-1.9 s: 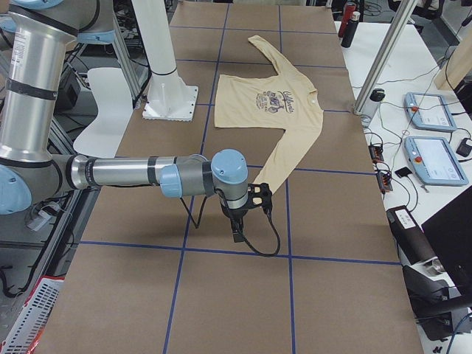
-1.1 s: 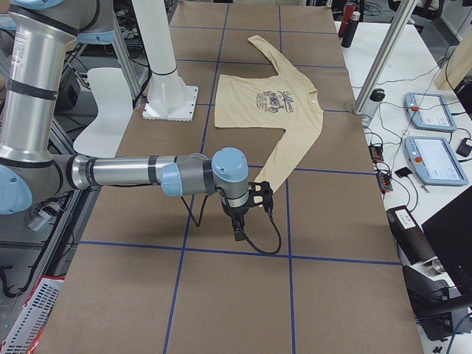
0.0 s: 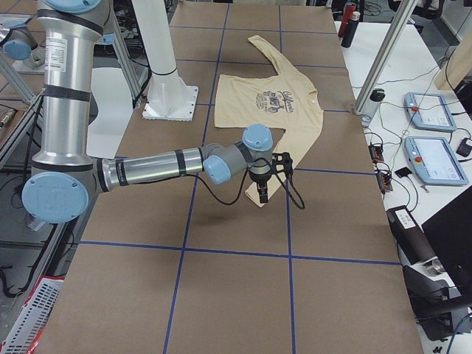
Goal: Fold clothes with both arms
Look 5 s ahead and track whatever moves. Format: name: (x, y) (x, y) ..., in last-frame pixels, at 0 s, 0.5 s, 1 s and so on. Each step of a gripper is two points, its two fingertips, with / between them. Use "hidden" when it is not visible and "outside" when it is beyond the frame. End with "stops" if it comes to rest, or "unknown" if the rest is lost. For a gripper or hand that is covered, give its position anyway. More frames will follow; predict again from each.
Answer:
robot's right gripper: (261, 179)/(264, 200) (268, 177)/(269, 196) (263, 177)/(261, 194) (254, 181)/(252, 196) (252, 183)/(251, 195) (252, 185)/(252, 194) (252, 187)/(251, 194) (250, 187)/(250, 195) (249, 188)/(248, 195) (248, 191)/(248, 192) (250, 182)/(249, 182)

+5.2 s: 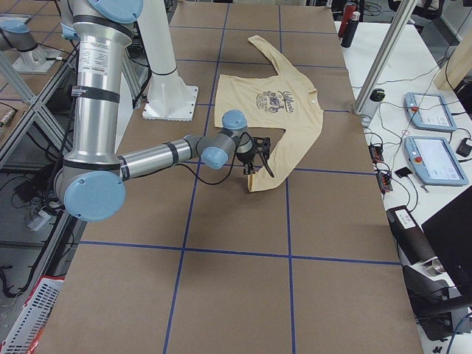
pale yellow long-sleeve shirt: (275, 109) (275, 105) (274, 102) (273, 100) (271, 98) stops
robot's left gripper: outside outside outside outside outside outside outside outside outside/(267, 2) (263, 5)/(258, 12) (260, 12)/(256, 19)
robot's right gripper: (253, 173)/(253, 173) (274, 136)/(274, 137) (292, 92)/(292, 93) (302, 65)/(302, 65) (294, 53)/(294, 53) (284, 53)/(284, 53) (284, 45)/(283, 52) (289, 49)/(288, 59) (293, 73)/(294, 84) (290, 111)/(296, 124) (279, 150)/(289, 167)

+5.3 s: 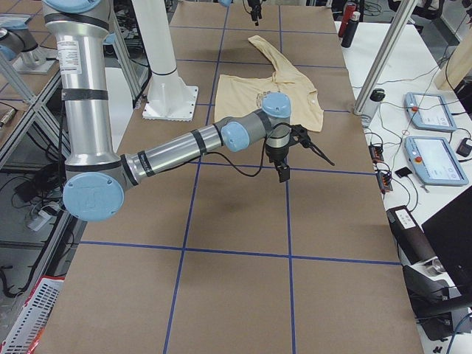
robot's left gripper: (260, 21)/(256, 27) (259, 32)/(258, 37) (257, 35)/(256, 39) (257, 36)/(256, 40) (257, 37)/(255, 41) (257, 38)/(255, 42) (256, 40)/(256, 40) (255, 38)/(255, 38) (265, 34)/(265, 34) (280, 39)/(280, 39) (293, 63)/(293, 64)

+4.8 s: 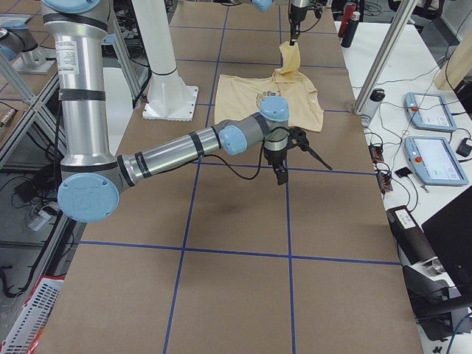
robot's left gripper: (291, 47)/(291, 48) (291, 84)/(291, 84) (289, 105)/(290, 105) (287, 101)/(295, 109) (273, 84)/(277, 92) (258, 63)/(256, 70) (244, 57)/(241, 64) (227, 67)/(225, 73) (224, 73)/(223, 76) (222, 76)/(222, 79) (221, 78)/(221, 79)
robot's right gripper: (271, 165)/(280, 183) (271, 165)/(280, 183) (271, 165)/(280, 183) (272, 162)/(281, 180) (268, 142)/(272, 160) (244, 119)/(244, 135) (222, 115)/(220, 130) (218, 116)/(216, 130) stops

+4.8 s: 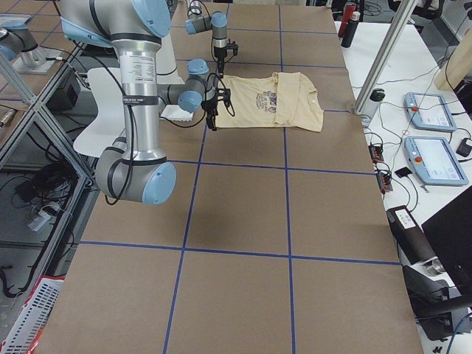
pale yellow long-sleeve shirt: (269, 102) (269, 102) (269, 102) (269, 102) (269, 102) (269, 102) (269, 102) (269, 102) (269, 102) (266, 101) (253, 99)
robot's left gripper: (222, 77)/(221, 80) (221, 78)/(221, 78) (221, 76)/(221, 76) (221, 76)/(221, 76) (221, 76)/(221, 76) (221, 76)/(221, 76) (221, 76)/(221, 76) (221, 76)/(221, 76) (221, 76)/(221, 76) (219, 74)/(219, 74) (207, 60)/(207, 60)
robot's right gripper: (216, 116)/(215, 130) (216, 117)/(215, 131) (214, 118)/(212, 131) (214, 120)/(212, 130) (216, 123)/(215, 130) (218, 122)/(217, 128) (219, 123)/(218, 128) (219, 124)/(218, 128) (218, 125)/(218, 128) (219, 123)/(219, 123) (206, 109)/(206, 109)

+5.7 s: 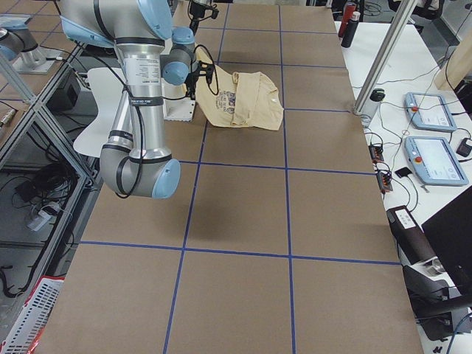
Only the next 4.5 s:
pale yellow long-sleeve shirt: (236, 97) (243, 99) (248, 100) (251, 100) stops
robot's left gripper: (191, 45)/(191, 45) (212, 56)/(212, 56) (235, 53)/(235, 53) (252, 57)/(252, 57) (260, 67)/(261, 67) (265, 69)/(265, 69) (264, 61)/(263, 66) (248, 57)/(246, 64) (232, 68)/(230, 75) (229, 73)/(227, 79)
robot's right gripper: (194, 99)/(194, 99) (222, 106)/(222, 107) (242, 100)/(241, 100) (258, 104)/(258, 104) (269, 119)/(269, 119) (272, 119)/(272, 120) (277, 108)/(276, 119) (277, 109)/(276, 123) stops

